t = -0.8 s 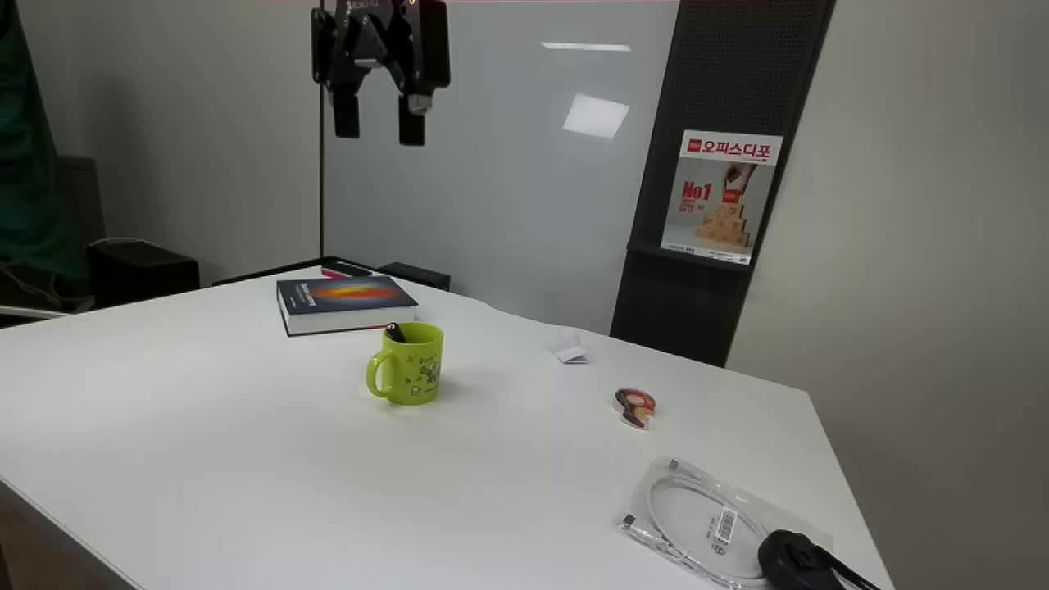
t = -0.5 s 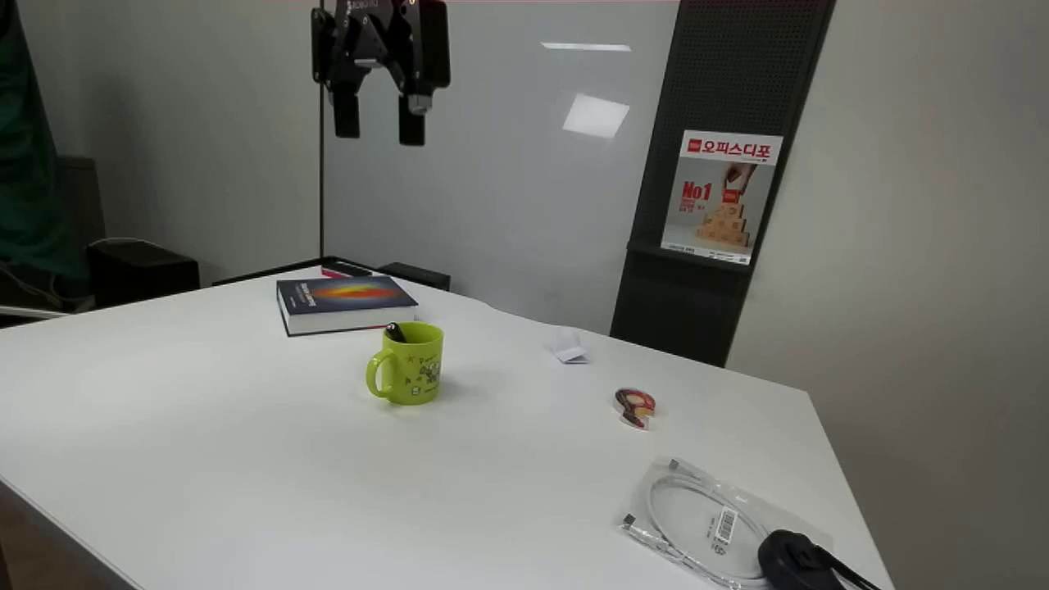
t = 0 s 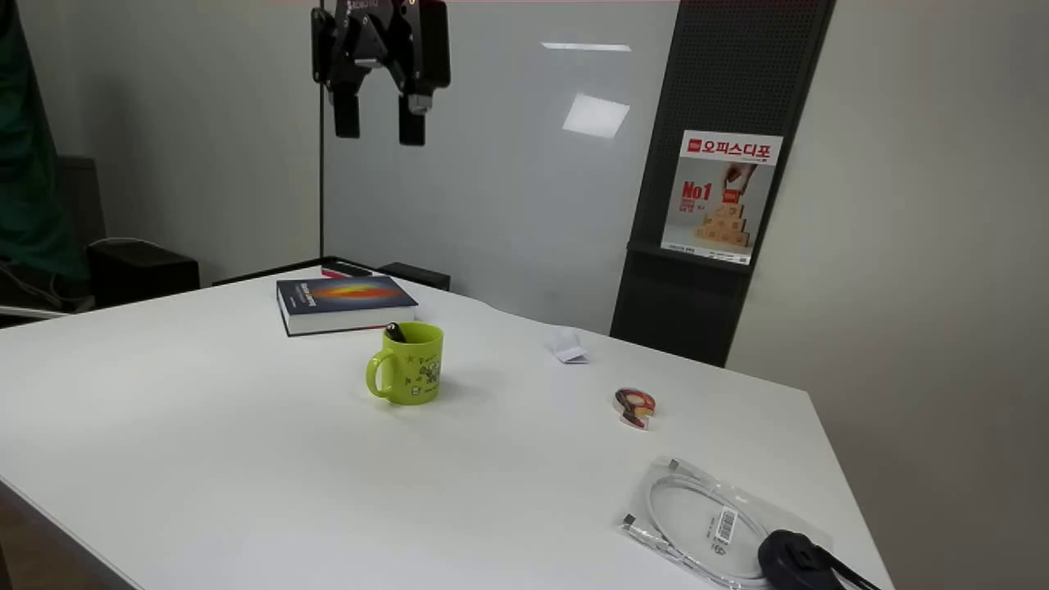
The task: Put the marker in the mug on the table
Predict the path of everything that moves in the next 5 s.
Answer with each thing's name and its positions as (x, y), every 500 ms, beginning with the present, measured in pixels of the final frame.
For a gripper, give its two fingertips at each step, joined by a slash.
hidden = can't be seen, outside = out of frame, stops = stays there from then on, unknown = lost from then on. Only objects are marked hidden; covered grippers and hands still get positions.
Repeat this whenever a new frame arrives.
black marker: (410, 359) (410, 359) (410, 359) (410, 359) (410, 359) (410, 359) (410, 359) (413, 353) (396, 330) (345, 290) (293, 285)
black two-finger gripper: (347, 136)/(411, 144) (346, 206)/(409, 216) (345, 269)/(408, 281) (354, 285)/(416, 296) (364, 300)/(422, 311) (374, 314)/(415, 322) (385, 328)/(407, 333) (394, 329)/(407, 332) (381, 301)/(394, 305) (337, 253)/(351, 259) (296, 245)/(309, 252)

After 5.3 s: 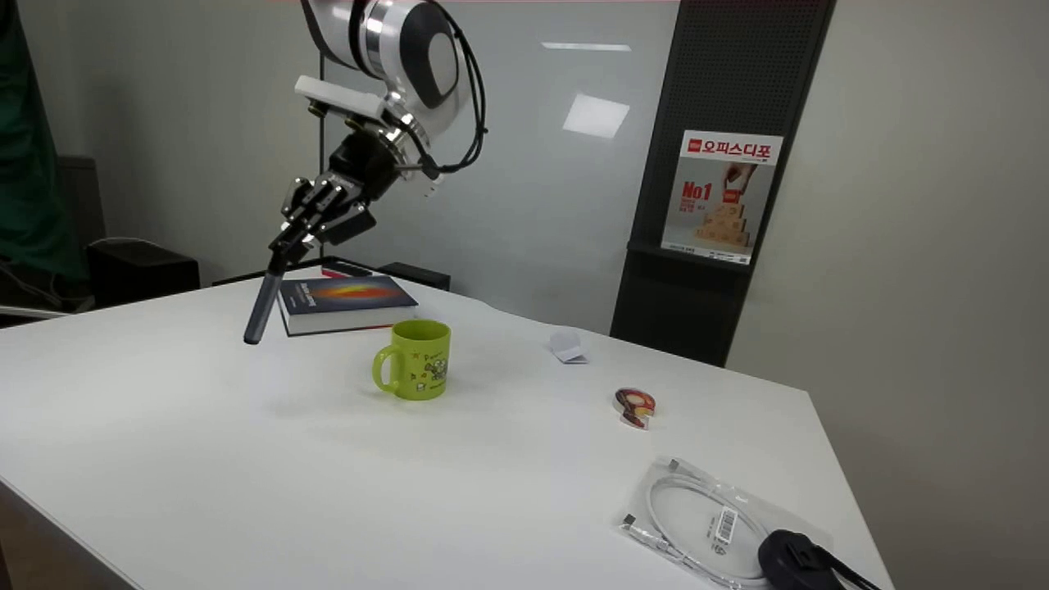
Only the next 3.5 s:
black marker: (266, 298) (275, 337) (295, 351) (312, 360) (317, 360) (325, 369) (333, 378) (338, 383)
black two-finger gripper: (275, 259)/(287, 265) (286, 300)/(299, 307) (306, 316)/(319, 323) (324, 326)/(337, 334) (329, 325)/(344, 333) (340, 314)/(364, 327) (352, 304)/(385, 321) (359, 297)/(398, 316)

